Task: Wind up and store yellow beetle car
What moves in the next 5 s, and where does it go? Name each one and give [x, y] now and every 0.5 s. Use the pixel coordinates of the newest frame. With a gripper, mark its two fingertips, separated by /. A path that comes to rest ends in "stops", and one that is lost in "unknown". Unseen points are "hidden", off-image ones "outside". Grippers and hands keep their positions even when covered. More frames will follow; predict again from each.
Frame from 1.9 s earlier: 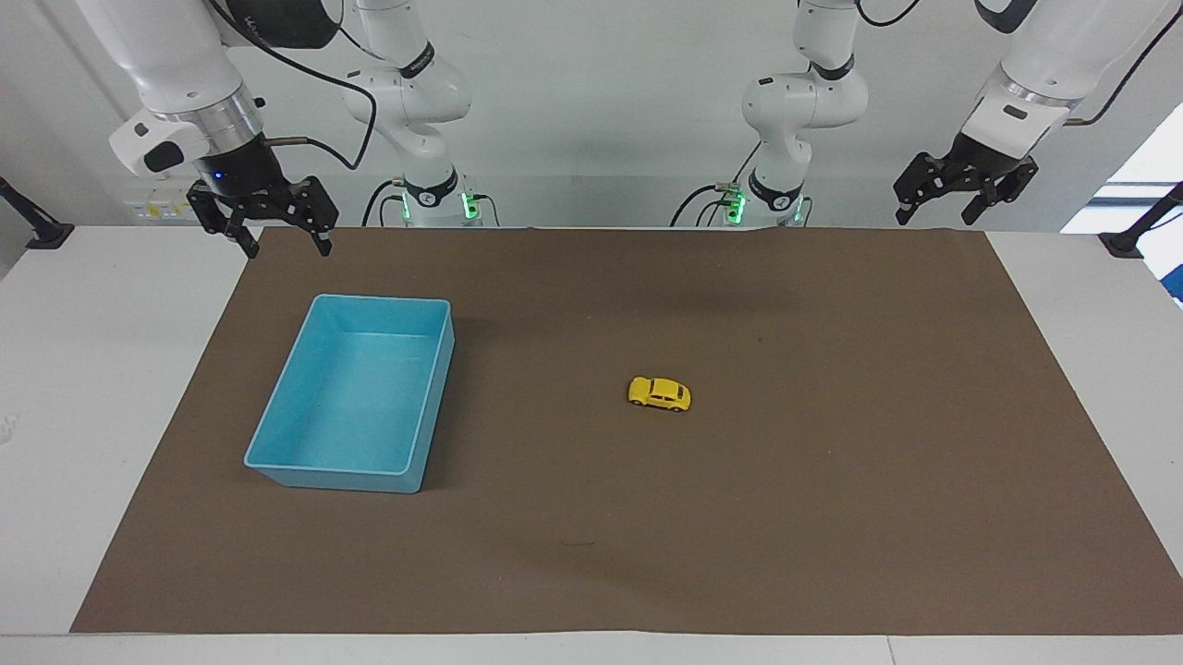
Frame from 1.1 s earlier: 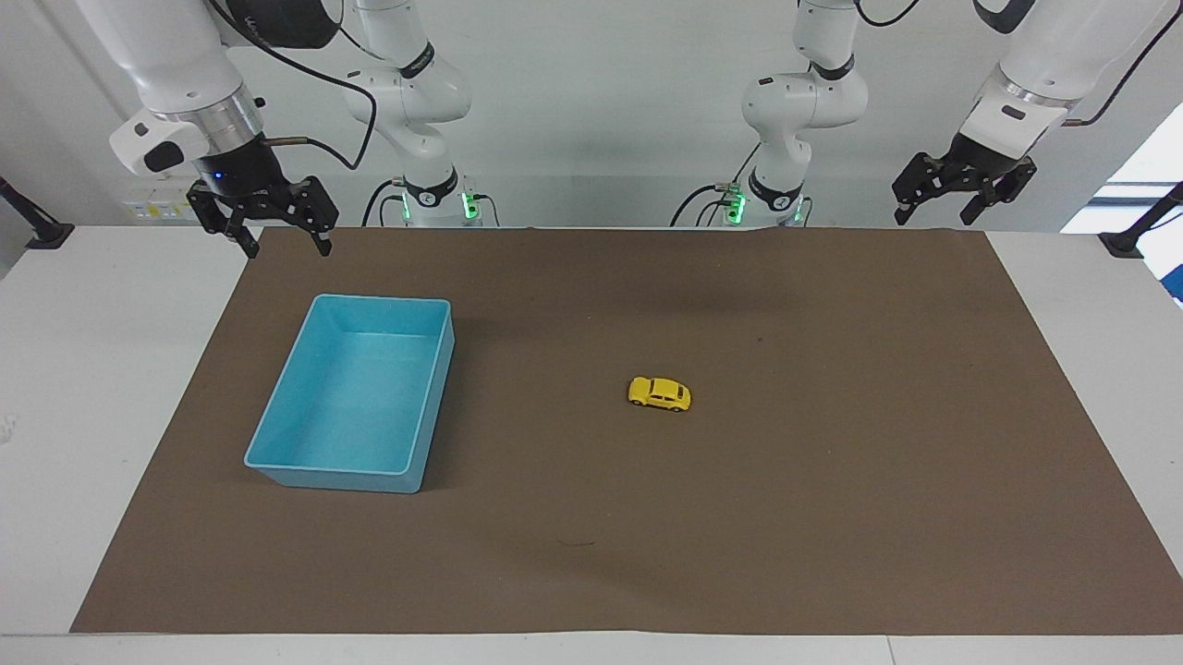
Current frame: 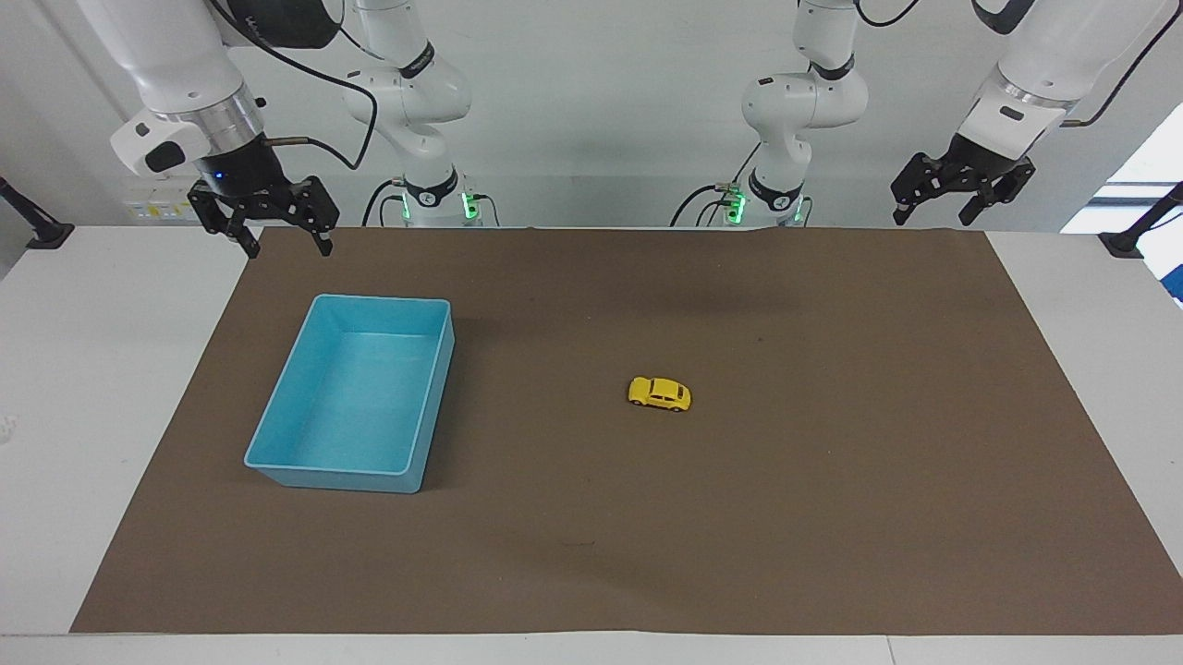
robot's left gripper: [902, 219]/[963, 219] [902, 220]/[963, 219] [893, 223]/[952, 220] [883, 232]/[935, 219] [855, 262]/[891, 233] [850, 316]/[854, 274] [801, 356]/[792, 309] [723, 395]/[714, 349] [687, 409]/[679, 364] [657, 409]/[652, 366] [661, 408]/[656, 369]

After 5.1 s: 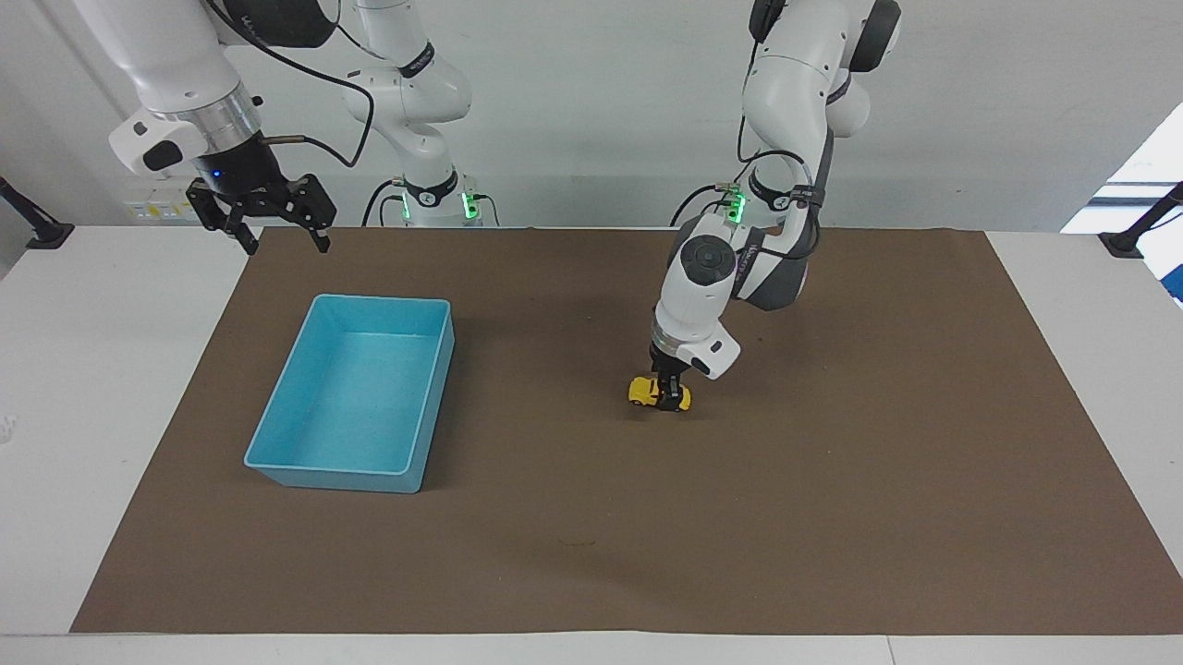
yellow beetle toy car: [660, 393] [660, 392] [663, 393] [676, 395] [698, 398] [713, 400] [691, 402] [599, 406] [489, 414] [473, 416] [473, 416]
robot's left gripper: [661, 407]/[656, 372] [661, 402]/[658, 381] [666, 404]/[660, 383] [680, 405]/[675, 384] [702, 409]/[696, 387] [720, 411]/[713, 390] [735, 424]/[723, 383] [741, 421]/[727, 376] [747, 425]/[736, 379] [762, 430]/[753, 383] [785, 421]/[789, 378]
robot's right gripper: [256, 249]/[322, 248] [255, 249]/[322, 248] [255, 249]/[322, 248] [255, 249]/[322, 248] [255, 249]/[322, 248] [255, 249]/[322, 247] [256, 249]/[323, 247] [259, 249]/[326, 247] [260, 251]/[329, 245] [272, 256]/[342, 241] [308, 263]/[369, 232]

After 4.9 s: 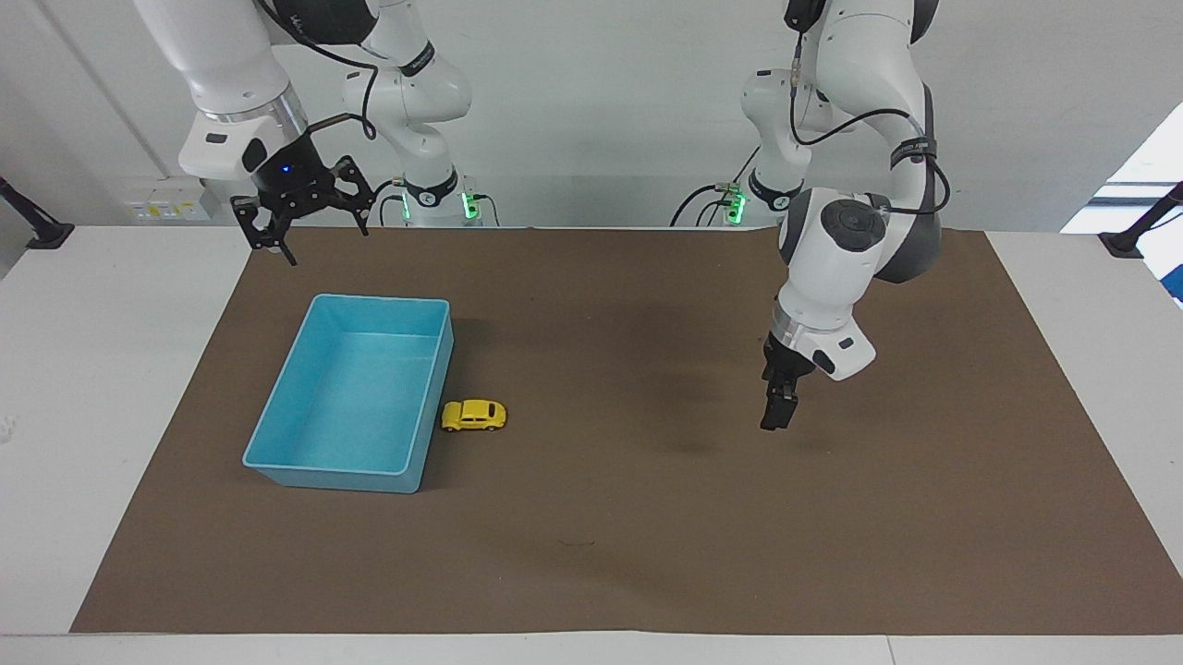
robot's left gripper: [771, 425]/[772, 381] [828, 402]/[840, 361] [859, 371]/[897, 345] [866, 335]/[922, 328] [874, 281]/[935, 280] [890, 233]/[954, 232] [887, 224]/[951, 224] [891, 223]/[954, 223] [890, 220]/[954, 221] [895, 220]/[958, 221] [904, 221]/[966, 221]
robot's right gripper: [297, 260]/[362, 233] [324, 281]/[372, 240] [373, 322]/[401, 275] [411, 359]/[431, 311] [430, 385]/[448, 337] [453, 417]/[466, 369] [460, 435]/[469, 387] [481, 438]/[486, 391] [483, 435]/[486, 389] [479, 428]/[482, 385] [467, 424]/[470, 387]

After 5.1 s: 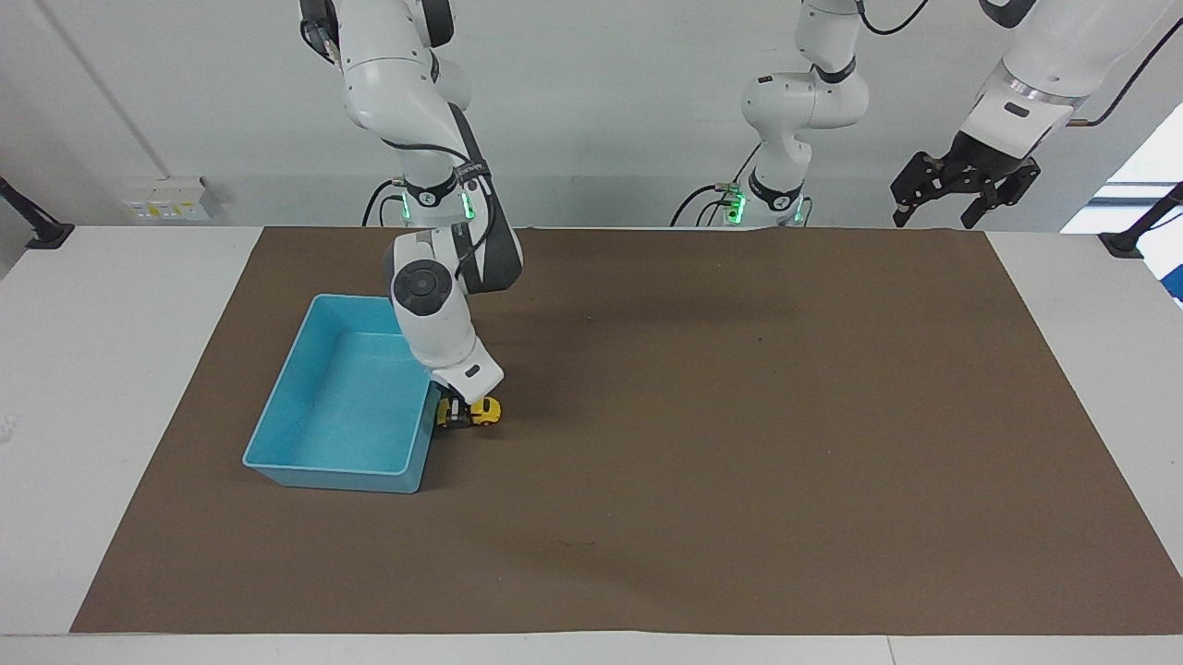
yellow beetle toy car: [468, 412] [480, 408] [494, 408] [504, 408] [512, 408] [514, 404] [495, 380] [433, 363] [377, 362] [361, 367] [359, 372]
robot's right gripper: [466, 422]/[469, 391] [476, 417]/[479, 395] [490, 419]/[493, 398] [504, 417]/[506, 396] [511, 417]/[513, 396] [511, 416]/[513, 395] [500, 395]/[502, 372] [435, 364]/[439, 340] [357, 372]/[362, 348] [361, 376]/[366, 353] [350, 381]/[355, 360]

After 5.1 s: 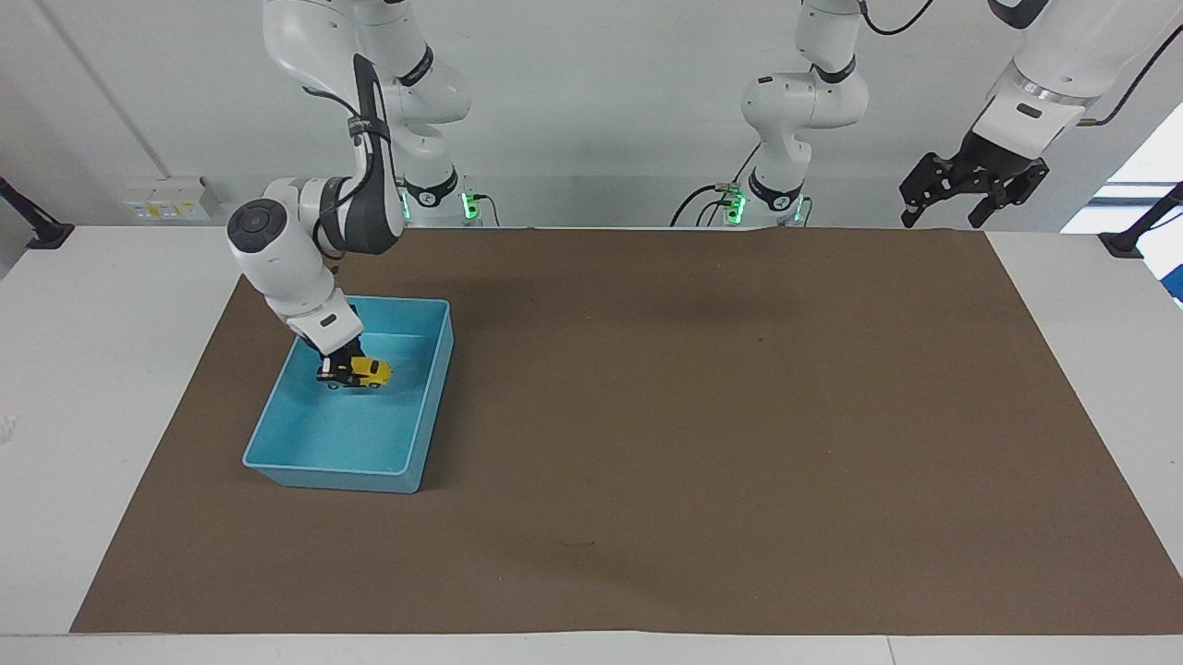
robot's right gripper: [353, 382]/[358, 361] [357, 388]/[362, 367] [359, 393]/[367, 361] [362, 399]/[371, 354] [343, 399]/[356, 352] [328, 398]/[345, 351] [311, 373]/[339, 326] [293, 323]/[340, 281] [286, 311]/[345, 274] [279, 280]/[348, 256] [290, 258]/[360, 250]

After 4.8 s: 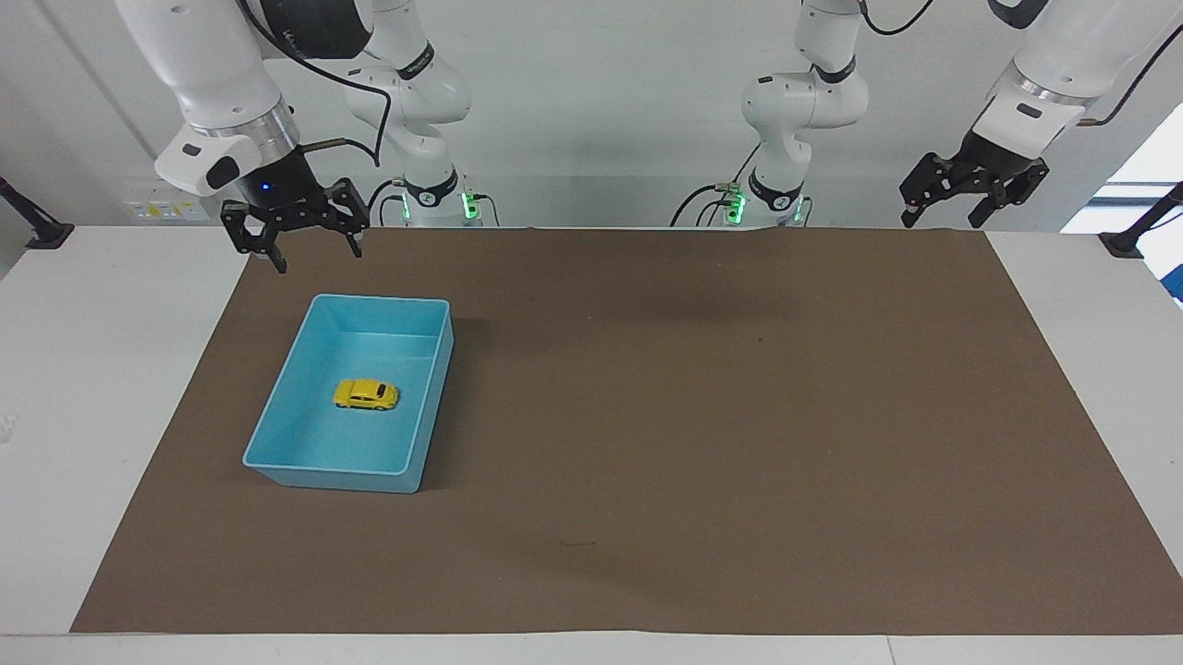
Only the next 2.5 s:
robot's right gripper: [286, 267]/[356, 253] [287, 256]/[356, 251] [261, 240]/[330, 237] stops

